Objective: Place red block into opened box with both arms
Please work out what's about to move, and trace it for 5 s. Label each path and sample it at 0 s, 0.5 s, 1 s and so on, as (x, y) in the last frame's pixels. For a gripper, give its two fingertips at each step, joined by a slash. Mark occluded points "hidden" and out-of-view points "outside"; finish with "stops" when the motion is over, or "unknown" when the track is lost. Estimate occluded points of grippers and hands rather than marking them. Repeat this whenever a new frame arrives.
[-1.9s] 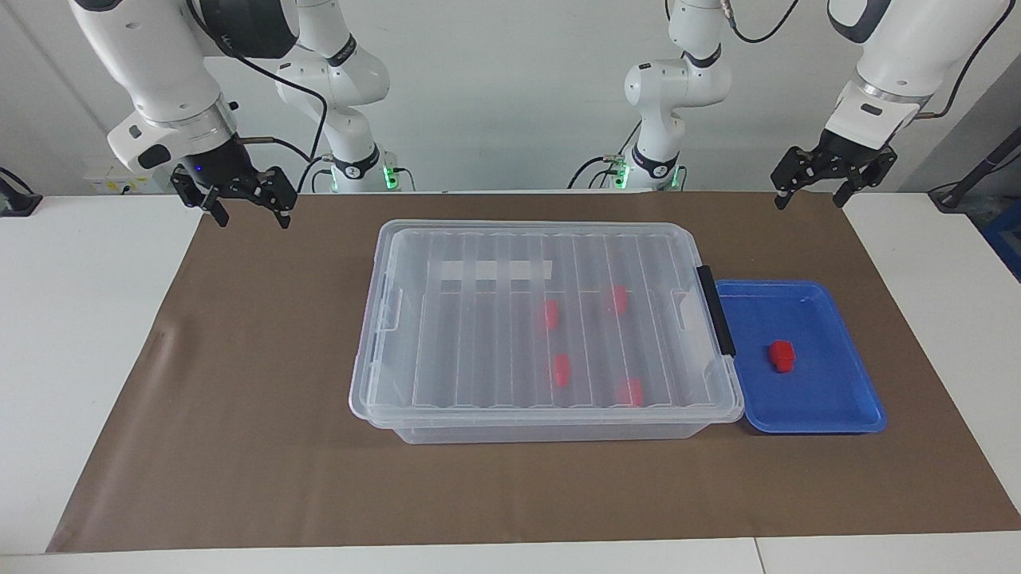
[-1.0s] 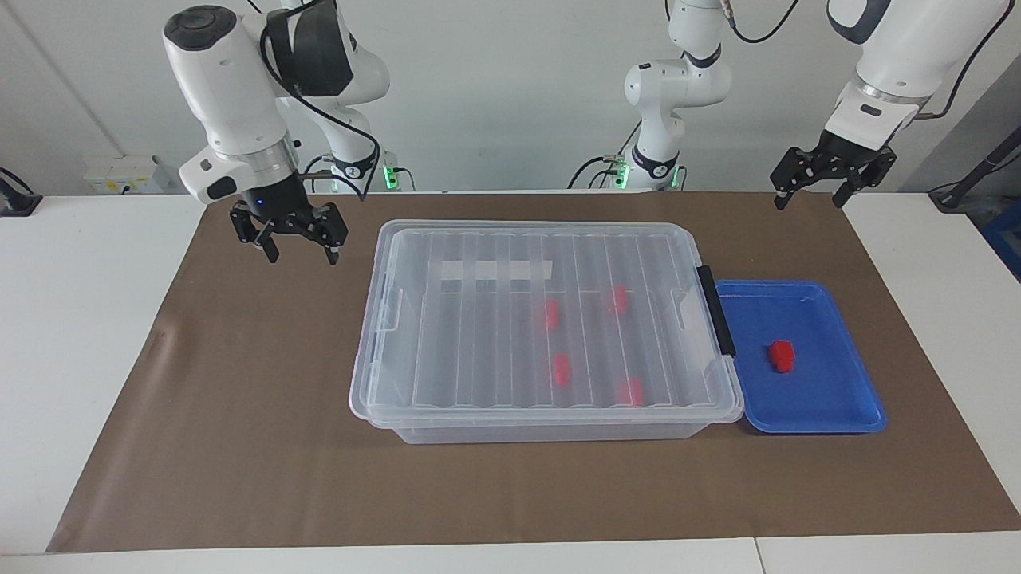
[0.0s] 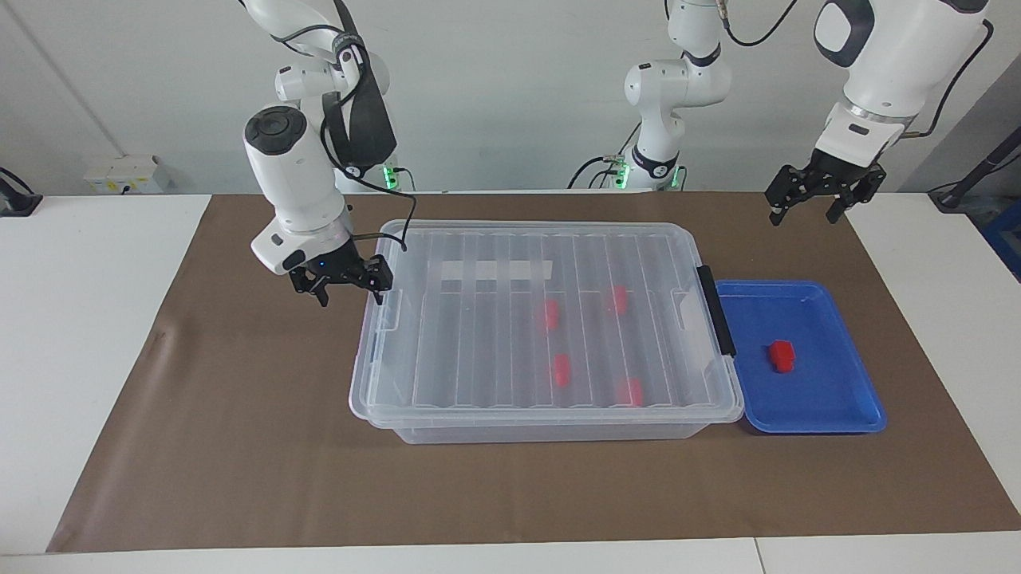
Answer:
clear plastic lid: (542, 319) (536, 319) (514, 320) (491, 320) (475, 320) (462, 320) (454, 320) (443, 320) (431, 320) (421, 320) (416, 320)
red block: (782, 356) (782, 356) (782, 356) (782, 356) (782, 356) (782, 356) (788, 356) (800, 333) (778, 307) (714, 304) (668, 325)
robot's left gripper: (779, 221)/(831, 218) (781, 235)/(834, 233) (803, 255)/(856, 254) (799, 313)/(850, 314) (782, 348)/(828, 349) (772, 357)/(814, 358) (781, 360)/(798, 360) (789, 352)/(805, 351) (785, 296)/(803, 293) (696, 303)/(713, 298) (662, 330)/(678, 326)
robot's right gripper: (327, 303)/(378, 302) (323, 306)/(373, 304) (301, 308)/(353, 308) (278, 309)/(331, 311) (261, 307)/(315, 311) (248, 306)/(303, 312) (238, 305)/(293, 312) (225, 303)/(280, 311) (218, 300)/(273, 309) (202, 297)/(258, 308) (198, 296)/(254, 307)

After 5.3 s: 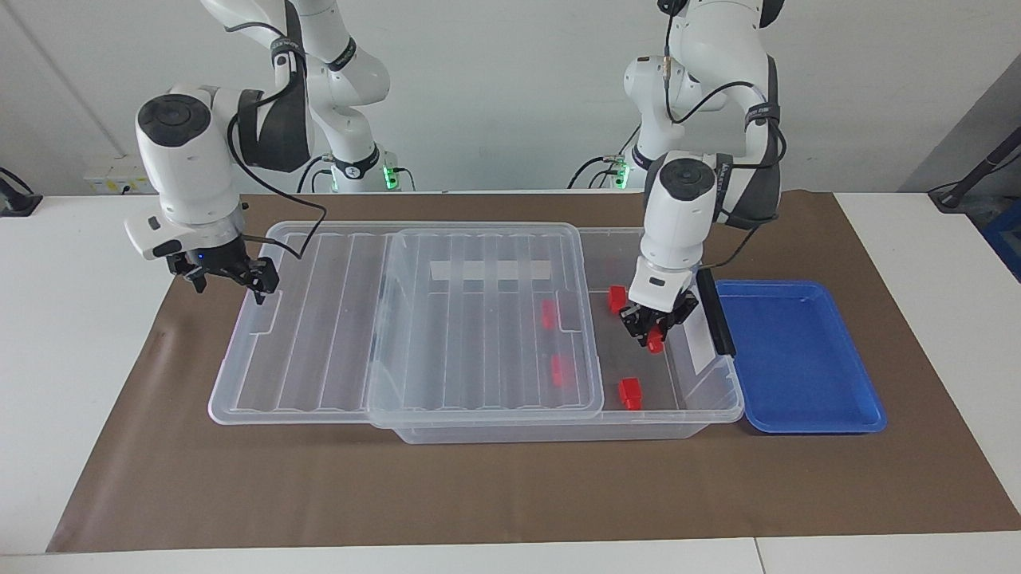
red block: (654, 338) (638, 349) stops
robot's left gripper: (644, 343)/(660, 338) (628, 356)/(644, 352) (624, 357)/(639, 353) (624, 357)/(639, 354) (624, 357)/(639, 354) (618, 358)/(646, 351) (625, 344)/(667, 331) (650, 312)/(694, 295) (733, 267)/(784, 253) (781, 230)/(834, 220) (819, 218)/(871, 215)
robot's right gripper: (203, 288)/(259, 299) (167, 250)/(224, 256) (174, 230)/(230, 233) (227, 230)/(284, 234) (224, 230)/(281, 234) (224, 226)/(281, 230) (219, 220)/(276, 225) (218, 221)/(275, 225) (206, 226)/(258, 228) (197, 262)/(202, 261) (192, 306)/(192, 306)

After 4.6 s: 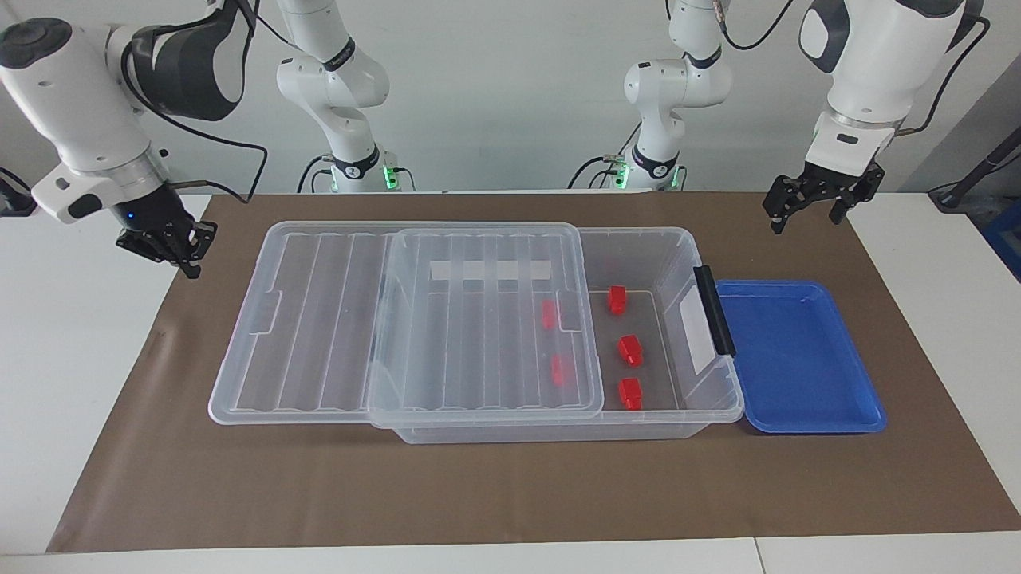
clear plastic lid: (416, 320) (416, 320) (416, 320) (425, 320) (445, 320) (474, 320) (506, 319) (522, 319) (531, 319) (537, 319) (539, 319)
robot's left gripper: (781, 229)/(835, 219) (812, 218)/(866, 216) (792, 230)/(845, 230) (798, 236)/(852, 236) (790, 239)/(844, 241) (789, 239)/(844, 240) (787, 238)/(841, 239) (759, 241)/(812, 241) (764, 241)/(818, 241) stops
robot's right gripper: (194, 275)/(194, 275) (197, 312)/(197, 311) (224, 330)/(224, 330) (243, 332)/(244, 332) (266, 332)/(266, 332) (297, 331)/(298, 331) (330, 329)/(331, 328) (347, 327)/(347, 327) (354, 326)/(354, 326) stops

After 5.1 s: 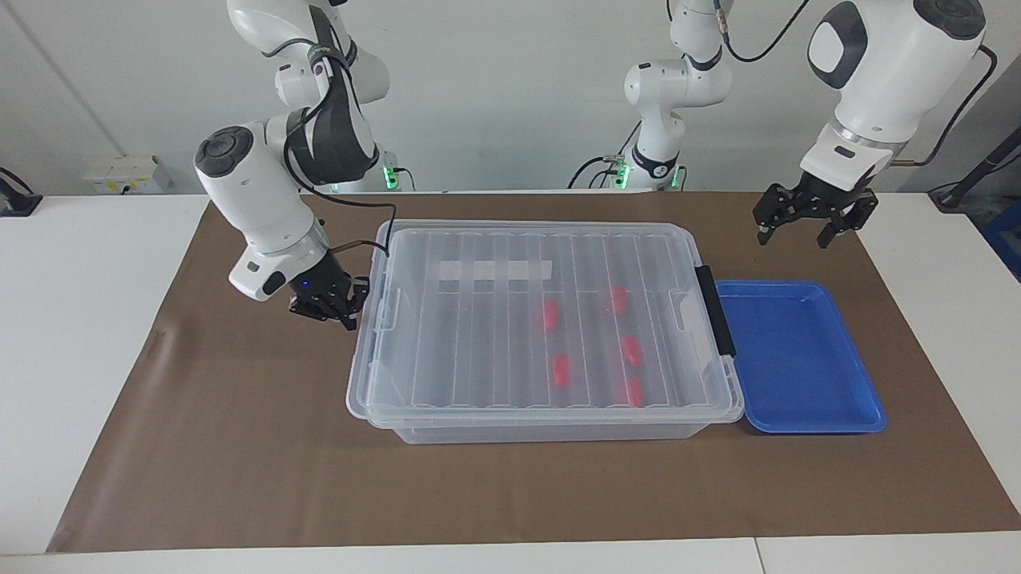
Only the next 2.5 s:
robot's right gripper: (350, 326)/(351, 326) (295, 298)/(296, 298) (258, 237)/(292, 237) (234, 216)/(293, 217) stops

